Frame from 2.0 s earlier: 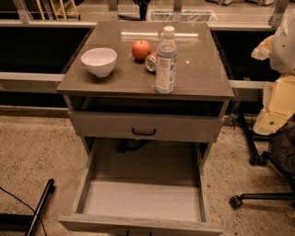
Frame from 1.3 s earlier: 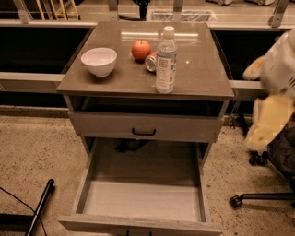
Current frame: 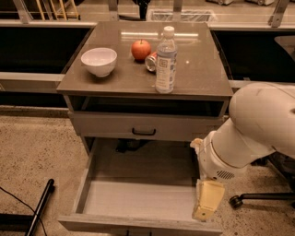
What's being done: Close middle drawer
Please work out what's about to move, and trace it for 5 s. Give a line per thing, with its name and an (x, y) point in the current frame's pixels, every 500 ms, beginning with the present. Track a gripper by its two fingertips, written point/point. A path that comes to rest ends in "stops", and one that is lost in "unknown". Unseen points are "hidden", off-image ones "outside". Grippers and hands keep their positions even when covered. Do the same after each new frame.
grey wooden drawer with black handle: (143, 189) (143, 189) (143, 189) (143, 189) (143, 189) (143, 189) (143, 189) (143, 189) (143, 189) (143, 188) (144, 182)
robot gripper: (191, 144)/(198, 218) (195, 156)/(199, 225) (195, 177)/(199, 232) (192, 195)/(193, 227) (189, 206)/(190, 219) (188, 215)/(189, 220) (185, 226)/(185, 231) (183, 228)/(184, 234) (183, 226)/(184, 234) (183, 226)/(186, 234) (181, 218)/(191, 234)

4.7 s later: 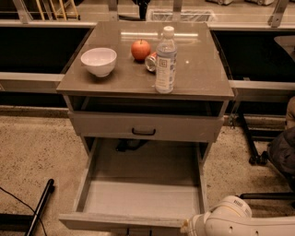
grey wooden drawer with black handle: (143, 188) (144, 179) (144, 176) (144, 176) (144, 176) (144, 176) (144, 176) (144, 176) (144, 176) (144, 173) (145, 164)
robot gripper: (181, 228)/(188, 234) (181, 213)/(192, 234) (181, 213)/(191, 234) (183, 221)/(187, 234) (185, 220)/(186, 230) (186, 215)/(187, 222) (186, 212)/(187, 219) (186, 211)/(187, 219) (185, 210)/(189, 228) (185, 204)/(192, 234) (186, 192)/(198, 234)

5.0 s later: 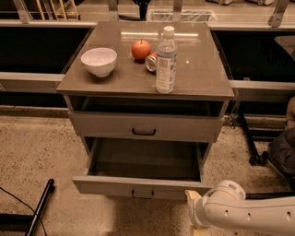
grey wooden drawer with black handle: (145, 164) (145, 164) (145, 164) (145, 164) (145, 163) (145, 161) (145, 159) (145, 159) (145, 159) (146, 155) (146, 151)
robot gripper: (186, 192)/(198, 234) (179, 197)/(190, 234) (173, 203)/(180, 225) (172, 191)/(181, 224) (171, 187)/(180, 220) (171, 189)/(177, 215) (171, 190)/(174, 209) (173, 191)/(174, 198) (174, 185)/(175, 191) (175, 178)/(177, 198) (177, 170)/(179, 205)

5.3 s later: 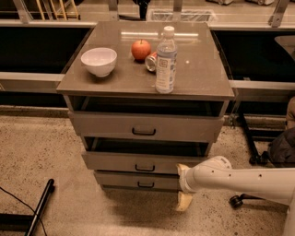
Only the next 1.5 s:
robot gripper: (177, 165)/(180, 209) (175, 166)/(178, 206) (174, 166)/(175, 195) (178, 158)/(176, 196)

